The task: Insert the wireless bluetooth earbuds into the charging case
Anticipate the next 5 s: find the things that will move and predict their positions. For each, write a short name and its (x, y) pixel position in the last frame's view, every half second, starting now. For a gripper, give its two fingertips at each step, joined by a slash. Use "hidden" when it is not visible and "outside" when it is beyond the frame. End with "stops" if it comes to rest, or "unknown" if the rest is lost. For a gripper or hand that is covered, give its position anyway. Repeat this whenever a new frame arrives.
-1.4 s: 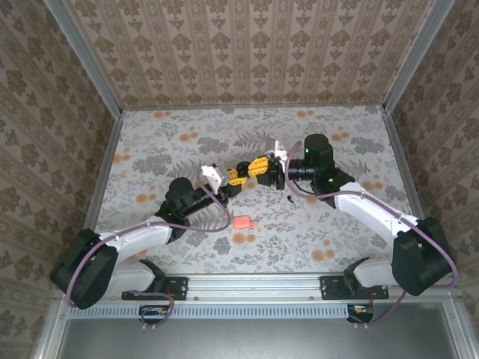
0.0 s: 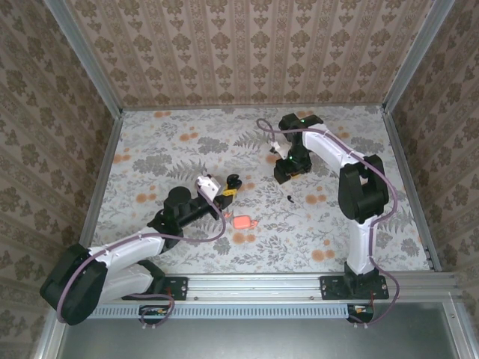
robot's right gripper: (281, 183)/(291, 178) (283, 197)/(293, 192) (286, 200)/(294, 196) (289, 200)/(293, 198) (289, 200)/(293, 198) (286, 201)/(294, 200) (285, 191)/(296, 189) (286, 198)/(295, 196) (288, 199)/(294, 198) (288, 199)/(293, 198) (283, 199)/(287, 199)

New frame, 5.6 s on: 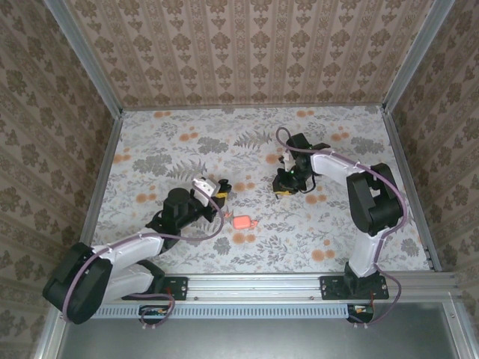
black charging case: (224, 187) (225, 188) (226, 188) (228, 188) (231, 188) (233, 187) (236, 186) (238, 184) (241, 181) stops
black earbud: (277, 195) (273, 192) (271, 188) (270, 184) (270, 179) (268, 176) (264, 173) (260, 171) (250, 174) (246, 176) (245, 177)
robot's left gripper: (222, 191)/(225, 193) (224, 193)/(226, 195) (224, 192)/(226, 194) (227, 193)/(229, 195) (229, 192)/(232, 194) (232, 189)/(234, 191) (234, 189)/(236, 191) (238, 188)/(240, 190) (240, 185)/(242, 188) stops
robot's right gripper: (275, 192)/(279, 193) (271, 188)/(275, 189) (269, 184)/(273, 185) (269, 178)/(272, 179) (270, 174)/(273, 175) (268, 169)/(271, 169) (268, 165)/(270, 166) (260, 167)/(262, 167) (250, 172)/(251, 171) (247, 173)/(248, 173) (246, 174)/(248, 173)

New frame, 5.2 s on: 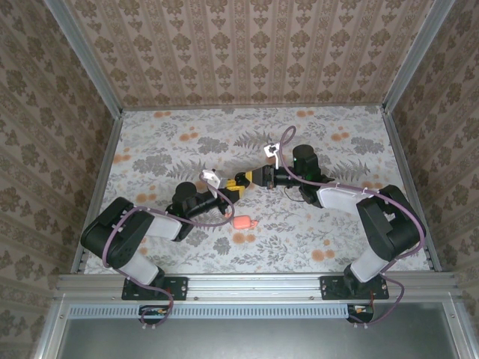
black charging case: (242, 179) (242, 180) (242, 179) (241, 177) (241, 179) (240, 182) (242, 185) (246, 188) (248, 190) stops
robot's left gripper: (241, 184)/(243, 187) (241, 185)/(243, 188) (241, 184)/(243, 186) (240, 182)/(242, 184) (240, 183)/(242, 186) (239, 187)/(241, 190) (242, 191)/(243, 195) (246, 193)/(247, 197) stops
robot's right gripper: (246, 175)/(248, 174) (246, 179)/(248, 178) (249, 177)/(252, 175) (257, 173)/(262, 169) (264, 177)/(271, 166) (267, 189)/(272, 170) (267, 200)/(269, 180) (256, 203)/(254, 183) (252, 205)/(248, 189) (266, 197)/(264, 183) (257, 198)/(255, 186)

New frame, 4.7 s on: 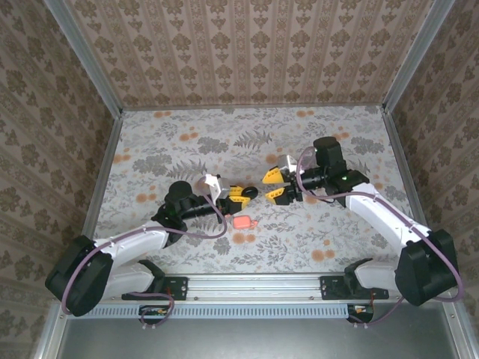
black charging case: (249, 193) (250, 193) (251, 193) (263, 192) (273, 195) (278, 198) stops
robot's left gripper: (247, 195)/(248, 198) (247, 195)/(248, 198) (247, 195)/(249, 199) (233, 185)/(243, 199) (224, 195)/(235, 209) (227, 201)/(236, 217) (231, 202)/(237, 220) (234, 205)/(238, 223) (240, 214)/(241, 230) (241, 218)/(241, 233) (241, 218)/(242, 228)
robot's right gripper: (264, 196)/(263, 182) (255, 198)/(253, 187) (254, 195)/(253, 192) (267, 186)/(267, 184) (276, 197)/(278, 196) (281, 197)/(283, 196) (280, 196)/(286, 194) (279, 177)/(287, 172) (282, 188)/(291, 182) (286, 188)/(295, 182) (288, 189)/(297, 182)

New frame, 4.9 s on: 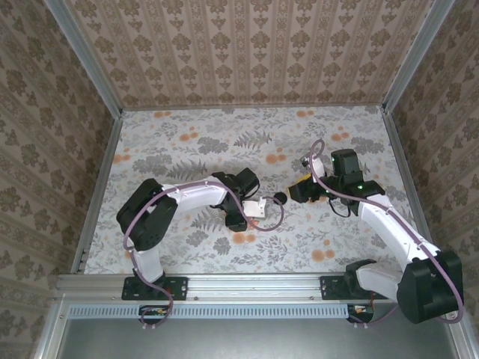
pink charging case: (245, 221) (245, 219) (248, 217) (251, 214) (254, 212) (254, 211) (254, 210) (260, 200) stops
robot's left gripper: (241, 218)/(241, 228) (240, 216)/(240, 226) (246, 207)/(246, 218) (248, 207)/(249, 217) (249, 205)/(249, 216) (250, 204)/(250, 215) (249, 200)/(250, 217) (243, 195)/(247, 212) (249, 196)/(252, 209) (253, 198)/(254, 209) (254, 201)/(254, 210)
robot's right gripper: (288, 189)/(297, 182) (287, 189)/(298, 183) (270, 198)/(277, 199) (255, 207)/(262, 209) (253, 209)/(256, 210) (252, 209)/(256, 210) (253, 208)/(255, 209) (265, 202)/(266, 199) stops

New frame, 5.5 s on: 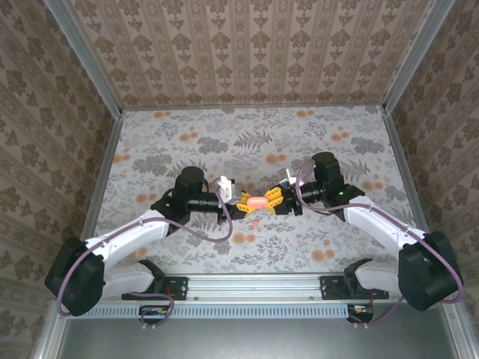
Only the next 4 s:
robot's right gripper: (264, 206)/(263, 201) (266, 204)/(266, 188) (258, 211)/(258, 193) (254, 213)/(253, 201) (255, 208)/(254, 202) (256, 206)/(255, 200) (258, 207)/(257, 196) (262, 207)/(260, 195) (260, 204)/(260, 199)

